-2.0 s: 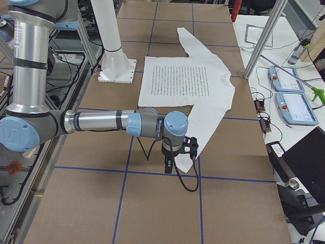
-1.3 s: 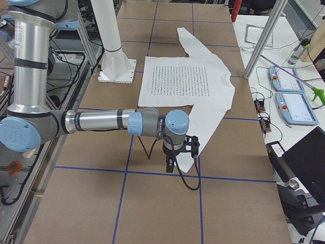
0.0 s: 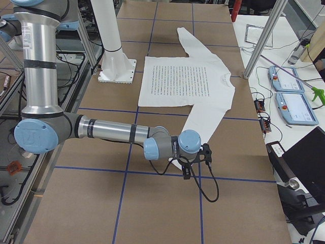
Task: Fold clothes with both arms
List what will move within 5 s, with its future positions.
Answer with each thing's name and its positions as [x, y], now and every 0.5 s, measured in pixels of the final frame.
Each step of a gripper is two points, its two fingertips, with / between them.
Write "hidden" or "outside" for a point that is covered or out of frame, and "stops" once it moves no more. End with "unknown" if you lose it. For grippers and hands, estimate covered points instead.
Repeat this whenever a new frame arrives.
white long-sleeved printed shirt: [191, 88] [191, 88] [191, 88] [191, 88] [191, 88] [191, 88] [191, 88] [191, 88] [191, 87] [191, 84] [190, 81]
robot's right gripper: [183, 156]/[185, 174] [182, 160]/[185, 176] [183, 158]/[186, 174] [182, 159]/[186, 174] [181, 160]/[185, 174] [181, 162]/[184, 174] [183, 164]/[184, 170] [186, 162]/[186, 163] [192, 142]/[192, 143] [206, 110]/[206, 110] [214, 73]/[214, 74]

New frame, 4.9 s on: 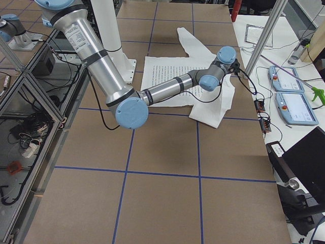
robot's left gripper: outside outside/[198, 0] outside/[198, 0] outside/[199, 0] outside/[199, 0] outside/[200, 0] outside/[201, 4] [199, 12]/[198, 16] [190, 21]/[190, 24] [184, 24]/[185, 28] [180, 28]/[180, 32]
robot's right gripper: [213, 82]/[213, 82] [216, 50]/[216, 50] [212, 45]/[212, 45] [206, 55]/[206, 55] [203, 56]/[204, 56] [204, 49]/[207, 55] [206, 48]/[209, 56] [210, 63]/[212, 71] [213, 76]/[215, 85] [213, 85]/[216, 96] [212, 87]/[215, 98]

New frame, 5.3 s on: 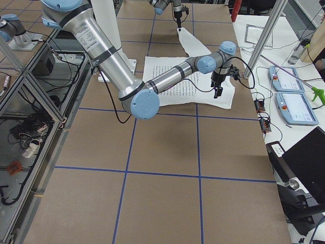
robot's left gripper: [179, 27]/[179, 31] [179, 27]/[179, 31] [179, 29]/[180, 31] [181, 30]/[181, 30] [183, 28]/[183, 28] [192, 28]/[192, 29] [201, 31]/[201, 31] [213, 35]/[213, 35] [213, 41]/[213, 41] [207, 52]/[207, 52] [201, 60]/[201, 60]
robot's right gripper: [212, 88]/[215, 98] [212, 88]/[215, 98] [212, 89]/[215, 99] [211, 90]/[214, 101] [209, 98]/[212, 109] [202, 114]/[205, 126] [198, 122]/[201, 135] [198, 122]/[202, 134] stops

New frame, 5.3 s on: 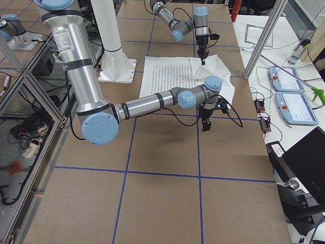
robot's left gripper: [203, 65]/[203, 65] [198, 74]/[200, 75] [195, 74]/[199, 75] [190, 66]/[193, 68] [178, 47]/[180, 51] [171, 40]/[171, 45] [166, 41]/[167, 45] stops
robot's right gripper: [200, 118]/[204, 131] [200, 117]/[204, 130] [201, 116]/[205, 128] [199, 113]/[203, 126] [182, 108]/[184, 120] [164, 101]/[164, 112] [153, 99]/[152, 109] [146, 99]/[146, 108] [144, 100]/[143, 108] [143, 101]/[142, 108] [142, 102]/[142, 108]

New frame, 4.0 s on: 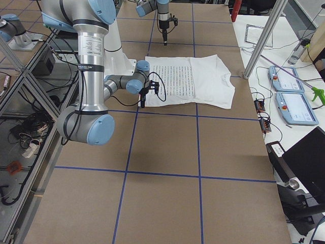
robot's left gripper: [165, 42]/[166, 46] [165, 41]/[165, 46] [165, 41]/[165, 45] [165, 41]/[165, 45] [165, 41]/[165, 45] [165, 41]/[165, 45] [161, 44]/[162, 48] [148, 52]/[150, 57] [148, 56]/[149, 61] stops
robot's right gripper: [144, 100]/[143, 108] [143, 101]/[142, 108] [142, 102]/[142, 108] [141, 102]/[141, 107] [141, 102]/[141, 107] [141, 103]/[141, 104] [142, 99]/[142, 100] [145, 96]/[145, 96] stops

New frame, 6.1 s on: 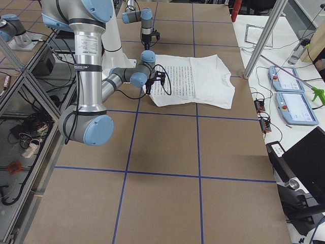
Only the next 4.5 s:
white long-sleeved printed shirt: [189, 81] [186, 79] [182, 77] [175, 75] [176, 75] [180, 76] [185, 76] [187, 77] [188, 78] [189, 78]
robot's left gripper: [147, 56]/[147, 56] [145, 51]/[145, 51] [141, 41]/[141, 42] [134, 35]/[134, 35] [140, 36]/[140, 36] [159, 33]/[159, 34] [175, 35]/[175, 35] [187, 41]/[187, 41] [197, 47]/[197, 48] [201, 50]/[201, 50]
robot's right gripper: [149, 93]/[149, 94] [146, 89]/[146, 90] [135, 84]/[135, 84] [128, 79]/[128, 79] [145, 79]/[145, 79] [165, 80]/[165, 80] [185, 79]/[185, 79] [198, 81]/[198, 82] [204, 85]/[204, 86] [204, 88]/[204, 88]

